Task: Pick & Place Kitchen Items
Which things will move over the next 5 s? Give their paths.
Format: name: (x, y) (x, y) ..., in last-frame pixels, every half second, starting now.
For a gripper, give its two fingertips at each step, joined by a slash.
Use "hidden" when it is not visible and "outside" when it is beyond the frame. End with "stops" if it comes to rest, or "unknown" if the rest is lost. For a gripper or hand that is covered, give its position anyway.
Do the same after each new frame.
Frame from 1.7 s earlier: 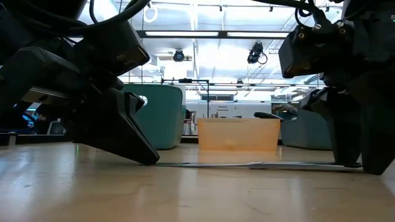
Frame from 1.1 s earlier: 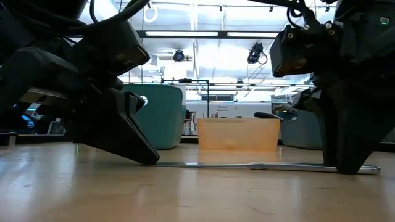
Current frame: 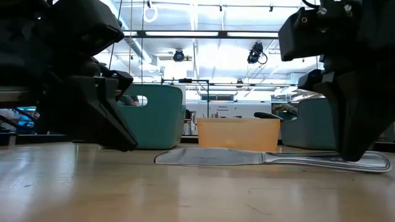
silver table knife: (273, 159) (265, 158) (261, 157) (259, 157) (256, 157) (258, 157) (261, 158) (262, 158) (262, 158) (261, 158) (252, 155)
robot's left gripper: (134, 145)/(133, 146) (133, 146)/(132, 147) (170, 118)/(168, 119) (169, 144)/(157, 147) (165, 148)/(156, 150) (159, 154)/(153, 157) (158, 173)/(157, 173) (155, 177)/(155, 177) (154, 168)/(151, 169) (117, 51)/(109, 48) (91, 7)/(91, 7)
robot's right gripper: (351, 163)/(348, 162) (342, 158)/(340, 157) (335, 160)/(333, 159) (333, 160)/(331, 159) (332, 160)/(330, 159) (328, 159)/(326, 158) (333, 160)/(330, 159) (360, 173)/(342, 168) (360, 183)/(356, 181) (354, 182)/(351, 181) (340, 179)/(337, 177)

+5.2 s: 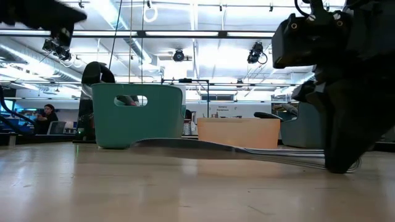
silver table knife: (246, 153) (245, 42) hidden hidden (316, 5) hidden (238, 48) (238, 109) hidden hidden hidden
robot's left gripper: (85, 16)/(85, 16) (85, 44)/(85, 44) stops
robot's right gripper: (330, 175)/(327, 174) (288, 101)/(286, 102) outside outside (315, 21)/(314, 22) outside (248, 63)/(249, 63) (253, 119)/(254, 119) (257, 137)/(258, 137) (254, 139)/(256, 140) (250, 142)/(253, 142)

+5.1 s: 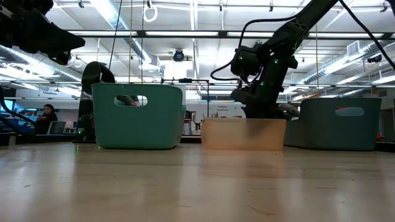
robot's left gripper: (83, 44)/(83, 43) (83, 44)/(83, 43) (83, 44)/(83, 43) (83, 44)/(83, 43) (83, 44)/(83, 43) (84, 41)/(83, 41) (100, 32)/(100, 32) (98, 40)/(98, 40) (97, 47)/(97, 47) (97, 51)/(97, 51) (97, 52)/(96, 51)
robot's right gripper: (247, 140)/(250, 141) (219, 106)/(221, 108) (248, 107)/(244, 108) (253, 129)/(252, 128) (244, 127)/(244, 127) (226, 89)/(225, 91) outside (284, 15)/(284, 15) (306, 23)/(306, 23) (307, 40)/(306, 41) (311, 34)/(310, 35)

